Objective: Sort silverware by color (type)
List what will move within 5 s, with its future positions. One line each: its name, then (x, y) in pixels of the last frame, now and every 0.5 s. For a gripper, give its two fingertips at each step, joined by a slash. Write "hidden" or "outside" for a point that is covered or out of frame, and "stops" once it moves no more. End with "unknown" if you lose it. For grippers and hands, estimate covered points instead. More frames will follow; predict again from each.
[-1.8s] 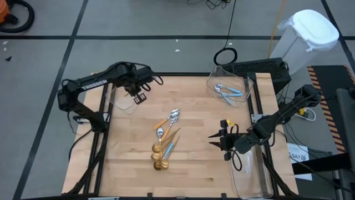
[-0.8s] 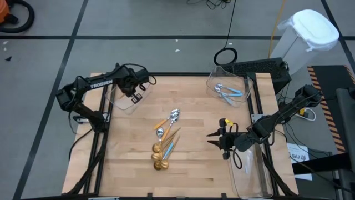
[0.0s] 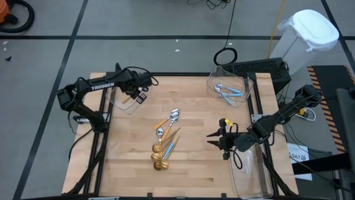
orange-handled spoon: (166, 119) (166, 119) (166, 119) (166, 119) (166, 119) (166, 119) (166, 117) (166, 115) (160, 106) (150, 95) (141, 90)
robot's left gripper: (129, 90)/(133, 93) (152, 106)/(155, 110) (162, 115)/(165, 120) (163, 113)/(167, 120) (162, 115)/(165, 122) (163, 118)/(165, 122) (166, 118)/(166, 119) (167, 114)/(168, 115) (160, 106)/(161, 107) (149, 91)/(149, 92) (142, 88)/(143, 89)

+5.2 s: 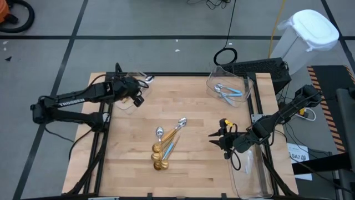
robot's left gripper: (139, 86)/(140, 87) (132, 85)/(133, 86) (129, 92)/(130, 93) (131, 92)/(132, 93) (130, 92)/(131, 93) (132, 92)/(133, 93) (130, 88)/(135, 92) (146, 101)/(151, 105) (160, 127)/(164, 133) (164, 130)/(168, 136) (164, 131)/(168, 137)
robot's right gripper: (209, 141)/(208, 136) (209, 141)/(208, 136) (209, 141)/(208, 136) (209, 141)/(208, 136) (208, 141)/(208, 136) (208, 141)/(208, 136) (208, 141)/(208, 136) (208, 139)/(207, 134) (202, 139)/(202, 134) (185, 135)/(185, 131) (178, 130)/(177, 126)

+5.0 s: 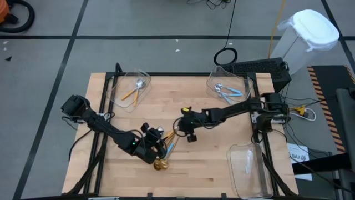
orange-handled spoon: (174, 129) (174, 129) (174, 129) (174, 129) (176, 129) (179, 128) (182, 129) (186, 135) (190, 141) (191, 144) (192, 147)
robot's left gripper: (164, 131)/(168, 137) (164, 130)/(168, 136) (164, 130)/(168, 136) (164, 130)/(168, 136) (164, 130)/(168, 136) (164, 130)/(168, 136) (166, 130)/(170, 135) (170, 133)/(173, 140) (175, 145)/(176, 152) (184, 145)/(185, 151) (183, 143)/(185, 149)
robot's right gripper: (178, 130)/(177, 126) (177, 127)/(175, 122) (175, 128)/(173, 122) (177, 127)/(176, 124) (177, 127)/(177, 126) (182, 124)/(182, 124) (188, 121)/(188, 121) (193, 124)/(193, 124) (195, 136)/(195, 136) (197, 141)/(197, 141) (199, 142)/(199, 142)

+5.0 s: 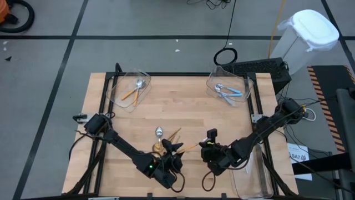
orange-handled spoon: (192, 147) (193, 146) (190, 143) (180, 131) (167, 116) (154, 102) (141, 89) (133, 82) (133, 85) (132, 88) (132, 90)
robot's left gripper: (183, 143)/(185, 149) (185, 146)/(185, 148) (184, 146)/(184, 147) (169, 133)/(169, 134) (156, 118)/(156, 119) (144, 104)/(144, 105) (129, 88)/(129, 88) (119, 79)/(120, 80) (117, 84)/(117, 85) (121, 85)/(121, 86) (123, 86)/(123, 86)
robot's right gripper: (199, 142)/(199, 142) (199, 142)/(199, 142) (200, 146)/(200, 144) (209, 156)/(209, 152) stops

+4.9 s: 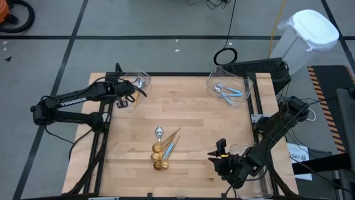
robot's left gripper: (122, 86)/(122, 87) (125, 86)/(125, 87) (126, 86)/(126, 88) (127, 85)/(127, 88) (123, 85)/(125, 93) (122, 88)/(125, 97) (126, 91)/(131, 99) (142, 111)/(147, 120) (156, 129)/(160, 139) (164, 136)/(168, 145) (162, 136)/(167, 146)
robot's right gripper: (208, 158)/(207, 154) (208, 158)/(207, 154) (208, 158)/(207, 154) (208, 158)/(207, 154) (208, 158)/(207, 154) (208, 158)/(207, 154) (208, 158)/(207, 154) (208, 159)/(208, 155) (206, 161)/(206, 157) (205, 161)/(204, 156) (185, 154)/(185, 150)

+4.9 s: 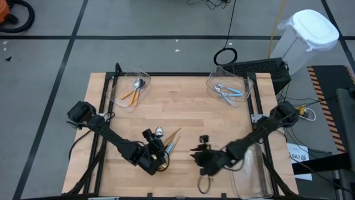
gold spoon: (170, 153) (170, 153) (170, 153) (170, 153) (171, 154) (173, 156) (174, 157) (174, 157) (174, 156) (177, 154) (182, 154)
robot's left gripper: (163, 136)/(168, 145) (152, 137)/(157, 146) stops
robot's right gripper: (191, 154)/(191, 150) (176, 148)/(175, 144) (176, 148)/(174, 142) (176, 148)/(173, 142) (178, 150)/(176, 145) (179, 158)/(177, 153) (176, 159)/(174, 154) (176, 158)/(174, 155) (175, 155)/(175, 155) (179, 154)/(178, 154) (183, 154)/(183, 154)

